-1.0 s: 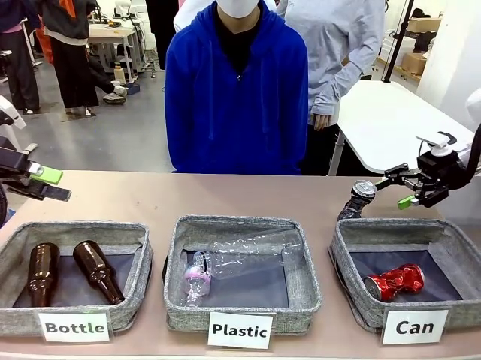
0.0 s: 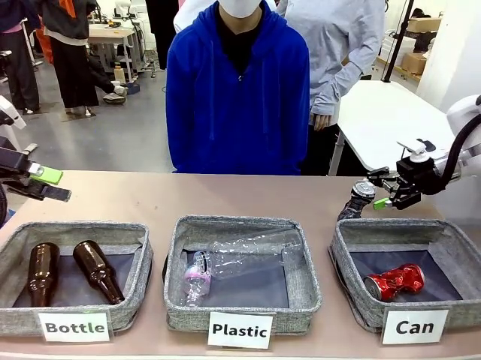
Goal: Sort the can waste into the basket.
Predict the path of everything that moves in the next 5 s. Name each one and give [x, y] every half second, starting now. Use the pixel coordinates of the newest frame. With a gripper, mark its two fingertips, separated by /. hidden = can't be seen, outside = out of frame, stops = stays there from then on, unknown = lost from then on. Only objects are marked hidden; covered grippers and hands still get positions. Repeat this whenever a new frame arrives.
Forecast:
crushed black can: [356, 205] [356, 205] [356, 205] [357, 203] [365, 195] [373, 187] [400, 192] [439, 206] [446, 218] [446, 230] [445, 241]
robot's right gripper: [356, 190]/[373, 206] [352, 193]/[368, 209] [349, 194]/[367, 210] [349, 202]/[355, 207] [351, 205]/[352, 206] [352, 199]/[354, 201] [375, 158]/[376, 159] [412, 199]/[414, 201] [441, 279]/[444, 281] [438, 242]/[454, 253] [433, 236]/[451, 252]

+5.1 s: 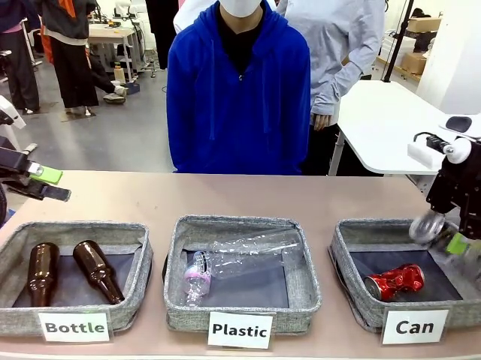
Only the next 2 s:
crushed black can: [445, 244] [395, 273] [401, 281] stops
crushed red can: [395, 282] [374, 252] stops
robot's right gripper: [431, 233]/[451, 252] [422, 223]/[446, 249] [379, 190]/[404, 194] [368, 159]/[396, 145] [367, 167]/[396, 157]

